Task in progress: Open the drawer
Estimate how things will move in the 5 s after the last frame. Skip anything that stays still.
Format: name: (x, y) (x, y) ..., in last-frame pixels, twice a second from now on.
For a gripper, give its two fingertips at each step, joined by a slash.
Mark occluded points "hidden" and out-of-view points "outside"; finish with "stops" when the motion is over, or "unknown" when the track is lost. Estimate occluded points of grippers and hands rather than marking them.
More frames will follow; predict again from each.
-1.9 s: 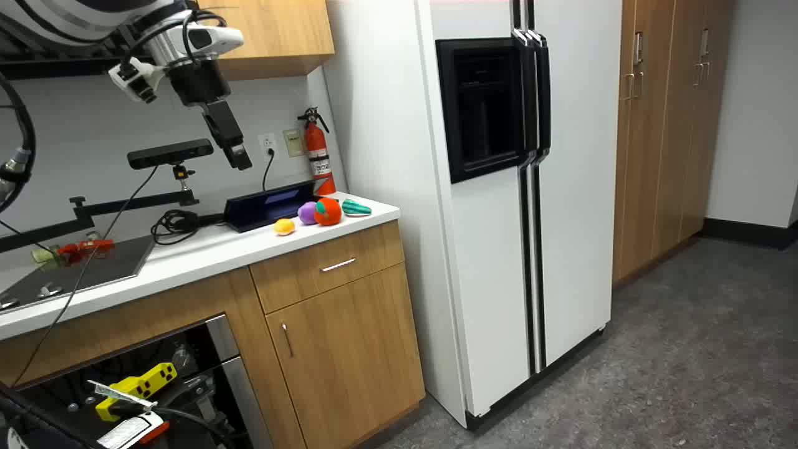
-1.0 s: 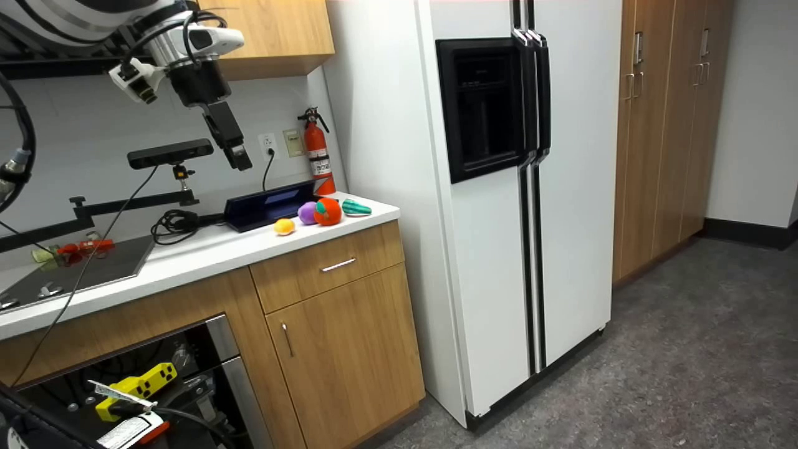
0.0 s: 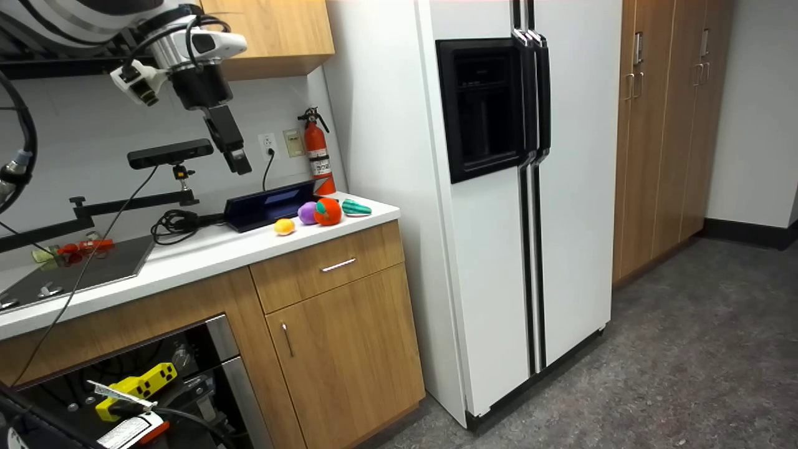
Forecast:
gripper: (247, 170)/(240, 169) (238, 175)/(233, 174) (238, 175)/(233, 175) (240, 179)/(235, 178) (284, 223)/(274, 216) (313, 244)/(299, 235) (317, 243)/(302, 234) (325, 253)/(311, 243) (337, 271)/(323, 255) (345, 274)/(331, 256) (354, 282)/(339, 262)

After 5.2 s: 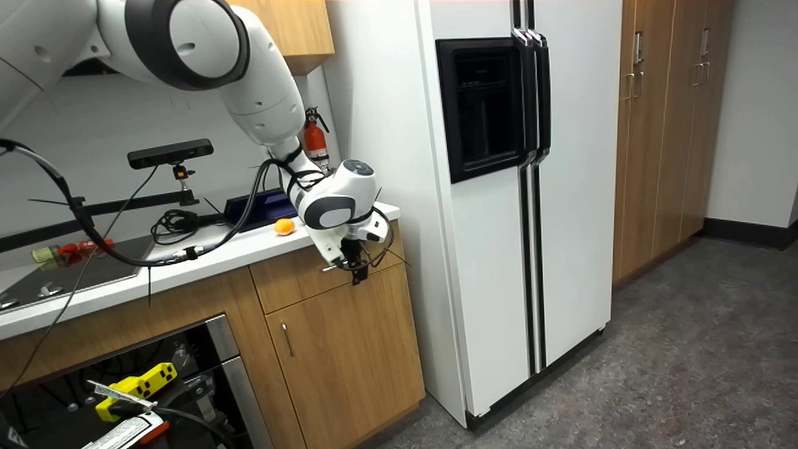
wooden drawer with metal handle: (329, 266) (329, 266) (333, 269) (336, 272) (340, 275) (340, 276) (341, 276) (341, 276) (342, 276) (346, 280) (354, 288)
gripper: (355, 283)/(341, 263) (357, 285)/(343, 264) (358, 285)/(344, 264) (367, 301)/(351, 280) (366, 287)/(348, 268) (359, 243)/(339, 227) (334, 231)/(320, 222) (323, 244)/(322, 243) (325, 257)/(325, 257) (332, 264)/(332, 264) (340, 271)/(340, 271)

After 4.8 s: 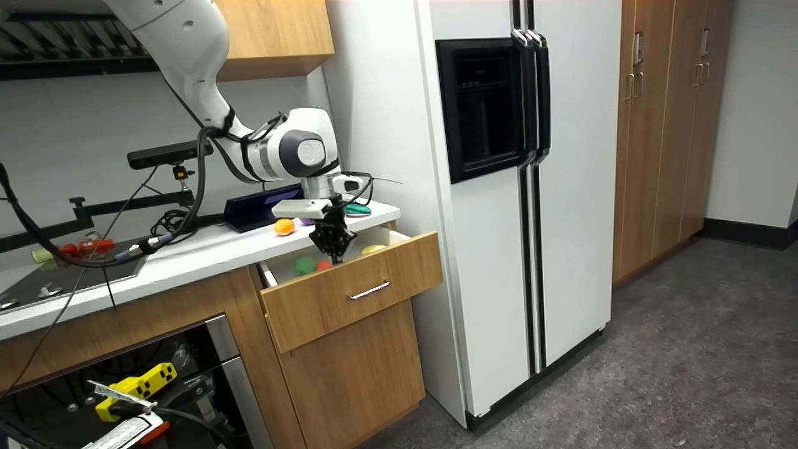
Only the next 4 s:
wooden drawer with metal handle: (350, 284) (359, 293) (371, 306) (375, 310) stops
gripper: (340, 268)/(339, 268) (336, 280)/(336, 280) (350, 295)/(349, 295) (358, 299)/(358, 299) (364, 291)/(363, 291) (350, 213)/(350, 213) (326, 197)/(320, 197) (326, 193)/(306, 189) (328, 191)/(303, 186)

